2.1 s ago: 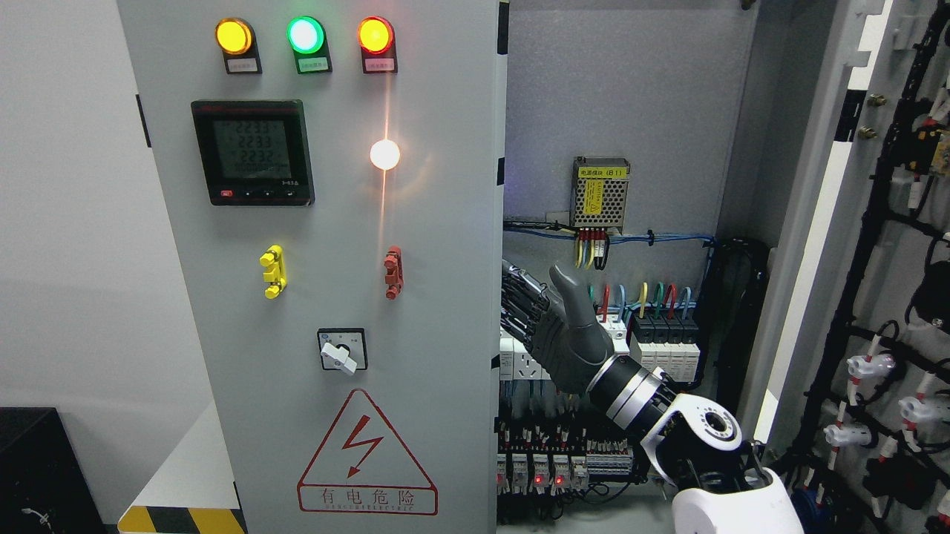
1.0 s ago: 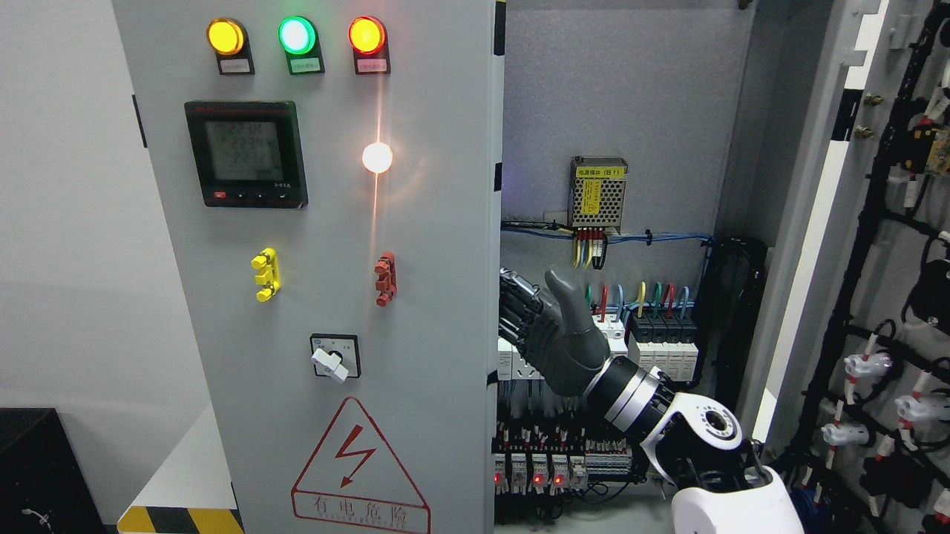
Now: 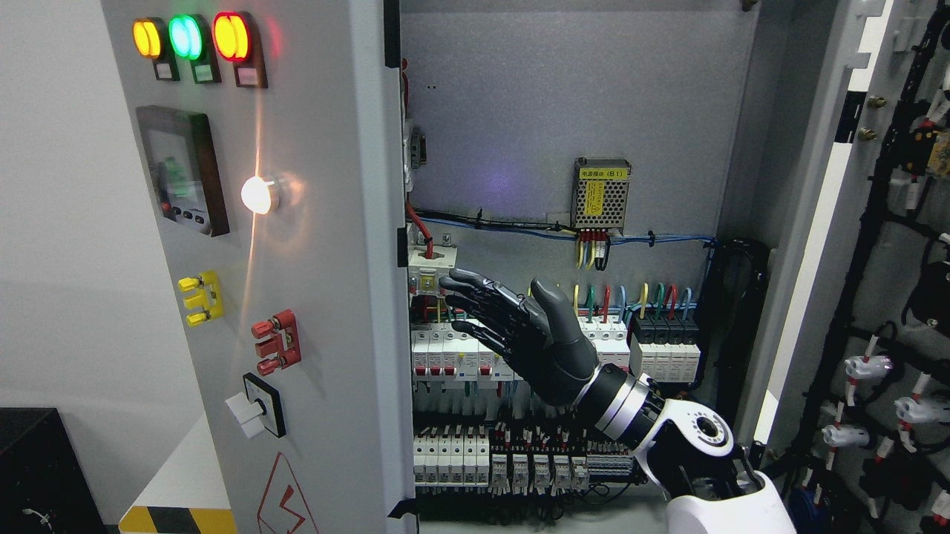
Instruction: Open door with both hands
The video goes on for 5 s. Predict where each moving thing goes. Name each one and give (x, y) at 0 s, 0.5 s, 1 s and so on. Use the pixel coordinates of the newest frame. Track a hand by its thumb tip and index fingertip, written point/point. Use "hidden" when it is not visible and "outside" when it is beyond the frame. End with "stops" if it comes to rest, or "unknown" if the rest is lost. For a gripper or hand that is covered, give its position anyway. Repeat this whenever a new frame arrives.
grey cabinet door with indicator lights and meter: (279, 273) (276, 273) (275, 273) (275, 273) (275, 273) (275, 273) (275, 273) (275, 273) (275, 273) (272, 273) (257, 274)
right robot hand: (534, 280)/(450, 273) (550, 288)/(462, 278) (557, 299)/(465, 286) (552, 314)/(456, 301) (546, 330)/(446, 316) (530, 354)/(425, 342) (514, 382)/(401, 374) (505, 394)/(392, 391) (489, 407)/(390, 409) (465, 423)/(384, 427) (435, 434)/(359, 439)

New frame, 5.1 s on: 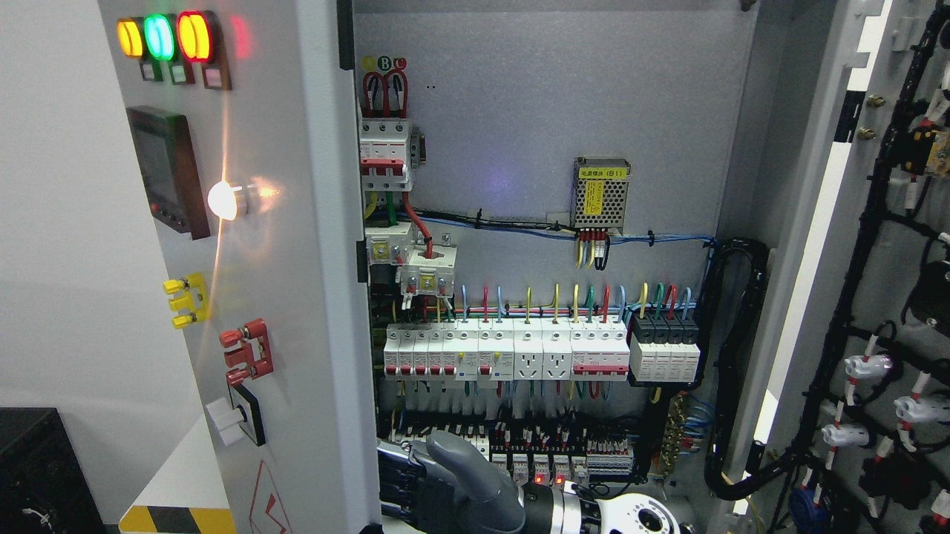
grey cabinet door with indicator lights and meter: (254, 274) (234, 275) (208, 276) (175, 276) (137, 276) (113, 276) (105, 276) (98, 276) stops
right robot hand: (429, 436)/(353, 442) (407, 450)/(326, 453) (379, 464)/(293, 470) (337, 486)/(236, 491) (284, 509)/(162, 517) (257, 515)/(141, 524) outside outside outside outside (320, 509)/(226, 514)

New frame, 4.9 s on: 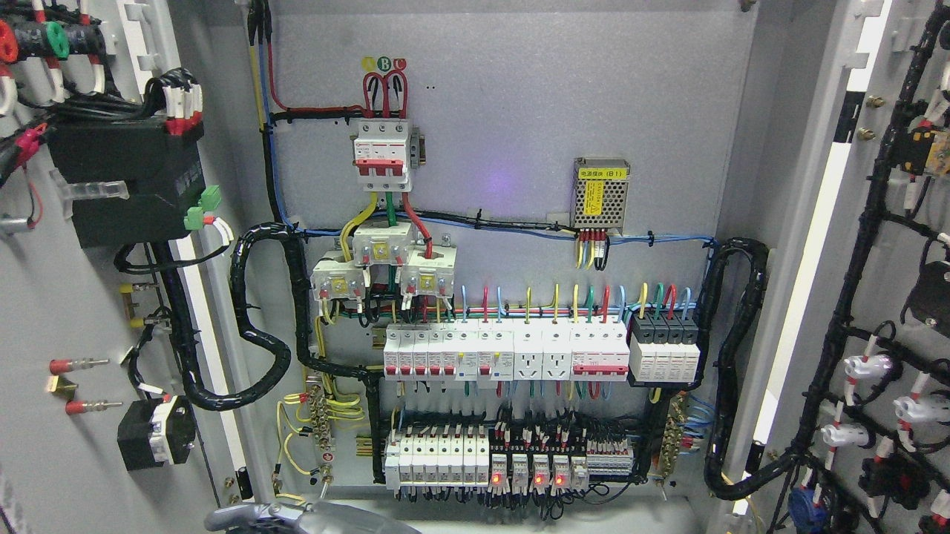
right robot hand: (303, 510)/(206, 519) (401, 504)/(313, 490) (496, 508)/(411, 473) (557, 533)/(476, 493) (610, 533)/(533, 508) (661, 533)/(587, 510) (711, 533)/(640, 507) (770, 533)/(701, 498) (831, 533)/(766, 484) (867, 533)/(806, 482) (890, 533)/(828, 476)

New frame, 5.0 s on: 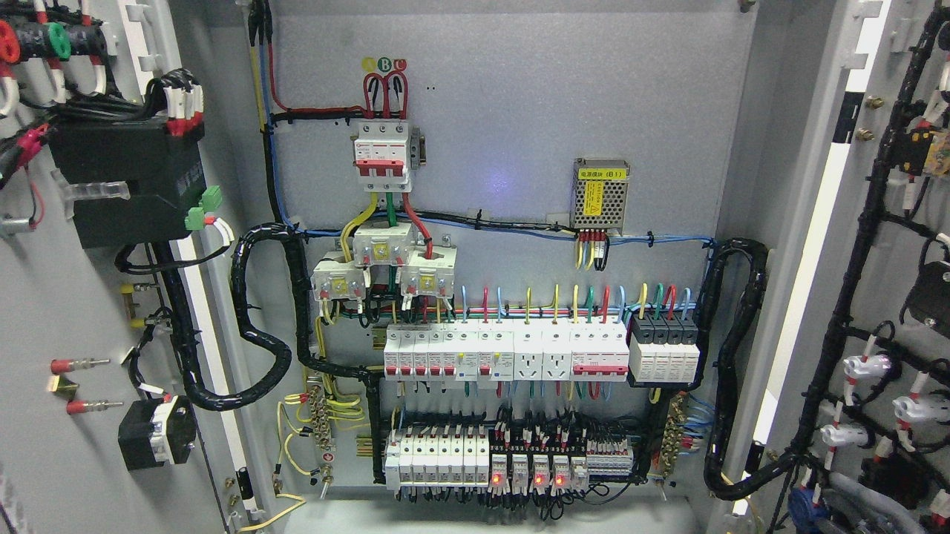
grey cabinet door with indicator lights and meter: (95, 276) (95, 276) (93, 276) (88, 277) (85, 277) (82, 278) (78, 279) (75, 280) (72, 281) stops
grey cabinet door with wired switches: (888, 282) (889, 282) (890, 282) (894, 282) (897, 282) (900, 282) (903, 282) (907, 282) (910, 282) stops
right robot hand: (891, 533)/(828, 476) (910, 532)/(848, 473) (927, 533)/(866, 473) (943, 533)/(895, 476) outside outside outside outside outside outside outside
left robot hand: outside outside outside outside outside outside outside (71, 533)/(137, 525) (50, 533)/(115, 521) (15, 533)/(75, 515) (0, 533)/(39, 511)

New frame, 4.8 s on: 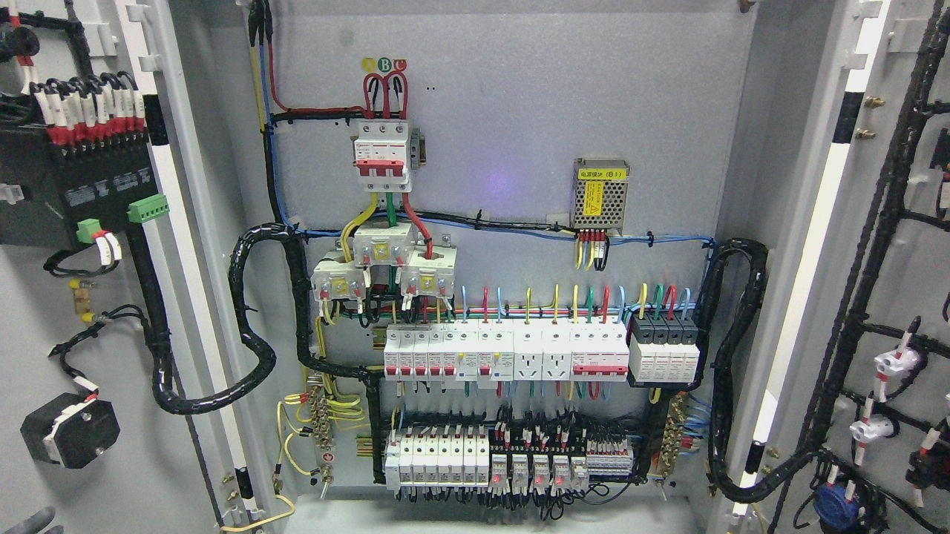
left robot hand: (0, 533)/(52, 512) (0, 533)/(17, 509) outside outside outside outside outside (0, 533)/(9, 495) (0, 533)/(39, 500) (0, 533)/(58, 504) outside

